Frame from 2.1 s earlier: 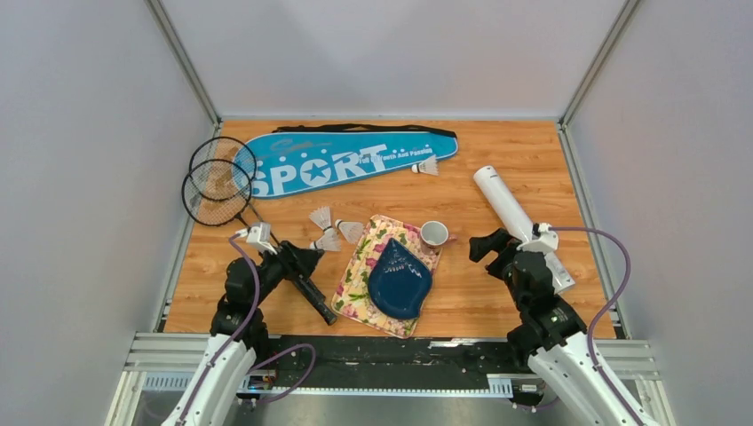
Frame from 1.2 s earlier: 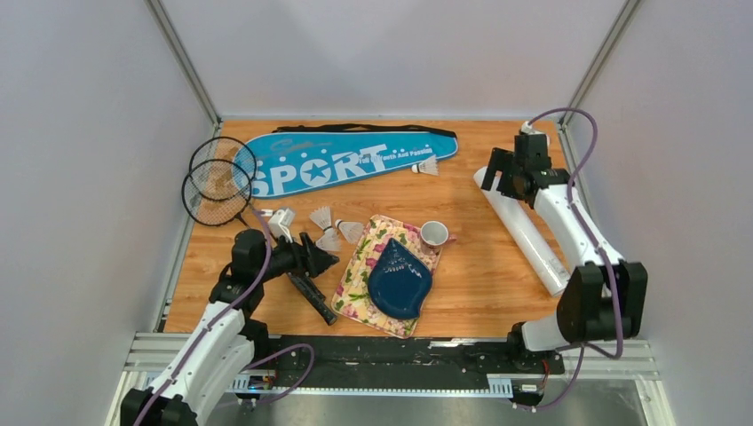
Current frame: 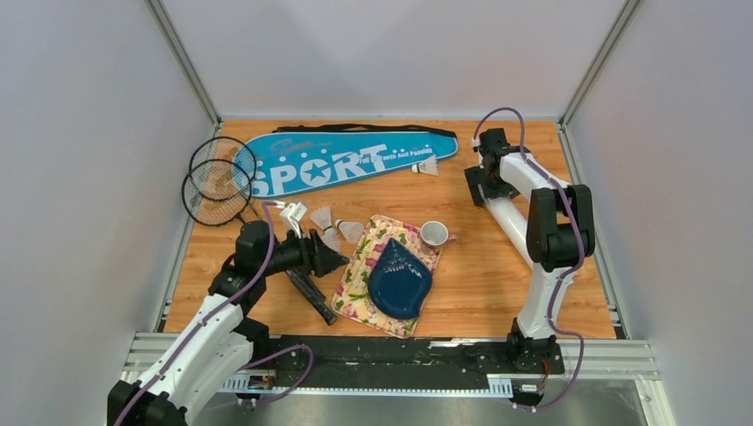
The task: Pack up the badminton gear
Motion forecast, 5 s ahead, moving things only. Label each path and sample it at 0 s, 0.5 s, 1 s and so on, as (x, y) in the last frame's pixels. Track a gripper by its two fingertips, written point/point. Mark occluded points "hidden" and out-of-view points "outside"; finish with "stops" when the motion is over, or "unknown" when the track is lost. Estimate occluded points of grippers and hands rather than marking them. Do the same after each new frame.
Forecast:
white shuttlecock tube: (524, 229) (524, 229) (522, 234) (493, 253) (475, 263) (472, 265) (471, 266) (468, 264) (465, 260) (477, 255) (491, 255)
clear plastic tube lid: hidden hidden hidden hidden hidden (414, 232) (414, 232) (411, 230) (402, 225) (379, 207) hidden
robot's left gripper: (335, 254)/(348, 259) (337, 255)/(349, 259) (344, 241)/(355, 246) (357, 236)/(364, 243) (382, 240)/(386, 245) (403, 237)/(406, 241) (415, 244)/(417, 247) (416, 241)/(416, 241) (396, 231)/(396, 231) (384, 208)/(384, 208) (382, 202)/(382, 202)
robot's right gripper: (483, 205)/(510, 198) (481, 206)/(502, 197) (481, 204)/(503, 193) (446, 239)/(465, 221) (433, 256)/(449, 234) (431, 261)/(446, 238) (433, 262)/(449, 239) (436, 262)/(451, 240) (430, 257)/(446, 235) (448, 248)/(467, 230) (462, 239)/(486, 223)

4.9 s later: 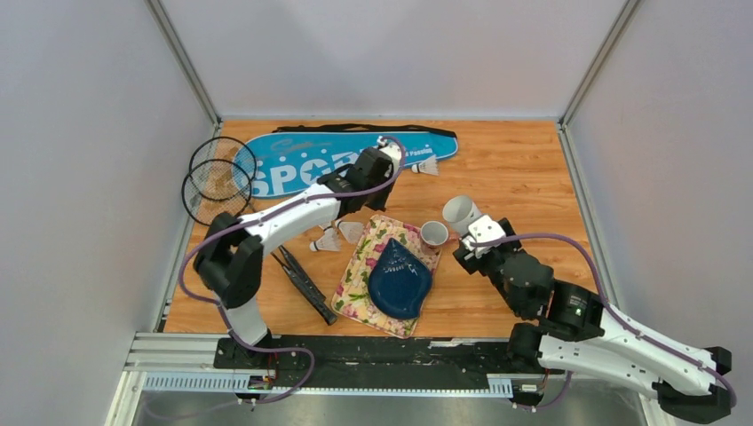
white shuttlecock tube: (491, 255) (493, 255) (488, 256) (485, 258) (484, 258) (477, 261) (467, 269) (463, 272) (466, 271) stops
white shuttlecock: (349, 231) (349, 231) (349, 231) hidden hidden (356, 201) (376, 228) (399, 242) (411, 241) (413, 239) (419, 234)
robot's left gripper: (383, 199)/(383, 199) (382, 208)/(383, 209) (373, 197)/(389, 206) (343, 228)/(361, 236) (340, 230)/(348, 235) (349, 200)/(349, 200) (373, 224)/(373, 224) (400, 244)/(400, 244) (398, 228)/(410, 238) (381, 220)/(389, 226) (396, 234)/(405, 241)
robot's right gripper: (460, 240)/(484, 223) (463, 239)/(488, 223) (456, 242)/(479, 225) (452, 244)/(474, 226) (451, 245)/(473, 227) (445, 249)/(466, 230) (428, 267)/(443, 244) (427, 273)/(440, 248) (429, 269)/(443, 245) (428, 268)/(443, 244) (427, 262)/(444, 239)

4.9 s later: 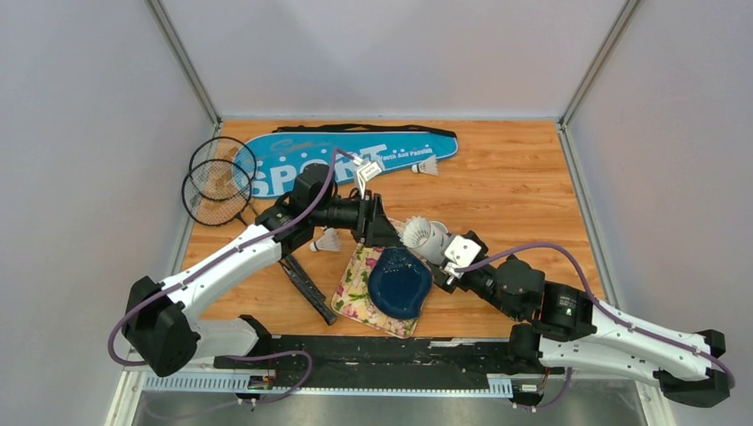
white shuttlecock: (418, 234) (428, 230) (435, 227) (446, 217) (448, 215) (447, 216) (447, 217) (439, 219) (432, 221) hidden hidden
white shuttlecock: (326, 242) (326, 242) (326, 242) (326, 242) (324, 242) (322, 242) (320, 241) (333, 225) (371, 204) (401, 217) (415, 230)
robot's left gripper: (398, 237)/(406, 243) (397, 212)/(405, 222) (412, 221)/(421, 226) (328, 202)/(352, 202) (310, 245)/(334, 246) (312, 240)/(339, 240) (312, 235)/(331, 233) (319, 234)/(319, 234) (360, 179)/(360, 179) (398, 210)/(398, 210) (413, 223)/(414, 223)
robot's right gripper: (427, 263)/(444, 240) (432, 258)/(450, 236) (432, 255)/(451, 233) (445, 243)/(467, 225) (445, 243)/(468, 225) (442, 245)/(465, 227) (441, 247)/(463, 228) (436, 248)/(458, 228) (424, 256)/(443, 234) (423, 263)/(439, 239) (423, 263)/(440, 239)

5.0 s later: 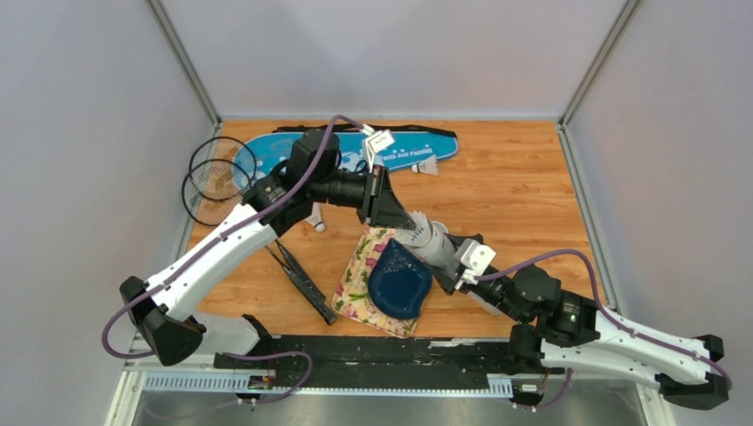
white shuttlecock tube: (460, 267) (461, 266) (462, 266) (462, 267) (460, 268) (458, 267) (457, 267) (458, 267) (460, 267) (465, 265) (477, 265)
white shuttlecock: (415, 231) (425, 232) (433, 231) (432, 233) (429, 234) (426, 232) (424, 232) (428, 232) (431, 231) hidden hidden
white shuttlecock: (313, 217) (313, 217) (313, 217) (313, 217) (313, 222) (349, 188) (396, 197) (404, 181) (417, 205) (437, 224) (464, 221)
robot's left gripper: (413, 223)/(415, 224) (377, 200)/(395, 209) (307, 203)/(331, 202) (307, 200)/(324, 198) (318, 215)/(318, 215) (353, 182)/(353, 182) (400, 203)/(400, 203) (409, 190)/(409, 190) (420, 220)/(420, 220) (434, 216)/(444, 248) (432, 198)/(443, 223)
robot's right gripper: (423, 263)/(440, 239) (427, 262)/(444, 238) (431, 262)/(449, 238) (430, 264)/(447, 240) (428, 265)/(445, 241) (425, 264)/(442, 240) (424, 262)/(441, 239) (426, 262)/(443, 238) (428, 260)/(446, 237) (434, 260)/(453, 237) (447, 252)/(467, 232)

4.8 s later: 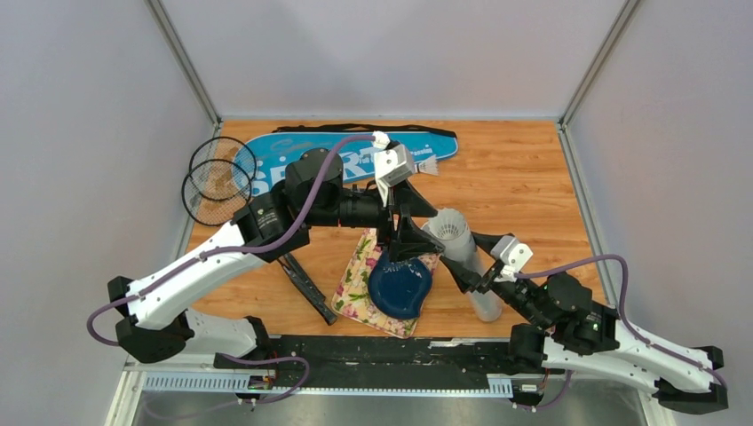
white shuttlecock tube: (467, 266) (497, 263) (521, 262) (518, 265) (518, 266) (510, 266) (487, 265) (465, 259) (458, 253) stops
white shuttlecock: (448, 227) (494, 210) (530, 197) (526, 202) (526, 205) (506, 206) (462, 216) (425, 220) hidden hidden hidden
white shuttlecock: (426, 166) (426, 166) (426, 166) hidden (424, 165) (406, 156) (398, 164) (402, 187) (416, 208) (429, 214) (435, 214)
robot's left gripper: (439, 215)/(446, 247) (406, 156)/(422, 163) (409, 149)/(427, 152) (426, 162)/(450, 166) (428, 161)/(432, 161) (412, 166)/(412, 166) (386, 143)/(386, 143) (396, 177)/(396, 177) (415, 199)/(415, 199) (417, 199)/(423, 204) (414, 200)/(424, 209)
robot's right gripper: (440, 257)/(459, 236) (490, 232)/(516, 221) (502, 231)/(529, 222) (502, 237)/(527, 226) (500, 240)/(524, 227) (485, 241)/(510, 228) (458, 246)/(481, 228) (423, 252)/(441, 228) (421, 242)/(441, 219) (425, 246)/(445, 226) (428, 245)/(449, 225)

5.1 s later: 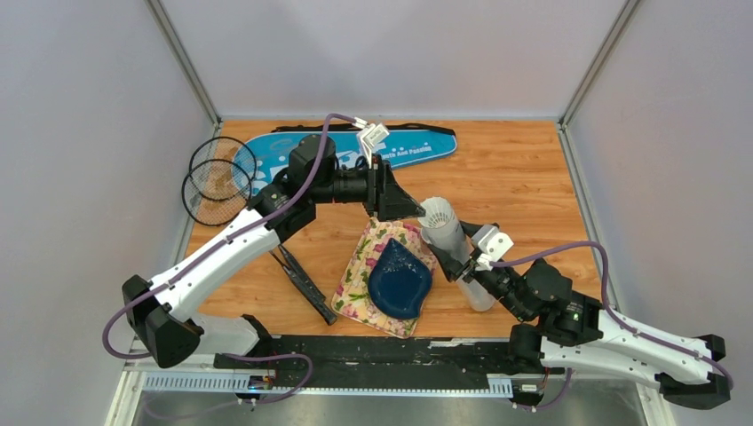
clear plastic tube lid: hidden (373, 206) (373, 206) (373, 206) (373, 206) (373, 206) (373, 207) (359, 198) (376, 201) (404, 209) (413, 225)
white shuttlecock: (437, 214) (451, 212) (450, 216) (444, 222) (440, 224) (440, 224) (442, 224) (438, 224) (428, 227) (417, 232) (416, 233)
robot's left gripper: (417, 204)/(425, 211) (375, 176)/(391, 186) (356, 207)/(376, 210) (361, 218)/(378, 217) (355, 194)/(369, 192) (358, 204)/(366, 204) (359, 209)/(361, 209) (347, 212)/(347, 212) (372, 178)/(372, 178) (401, 203)/(401, 203) (404, 222)/(404, 222)
robot's right gripper: (428, 245)/(449, 225) (439, 244)/(461, 224) (443, 248)/(464, 229) (437, 254)/(457, 234) (435, 256)/(455, 235) (435, 256)/(455, 235) (436, 256)/(456, 235) (434, 256)/(453, 235) (428, 259)/(447, 236) (420, 262)/(436, 238) (422, 262)/(438, 238)

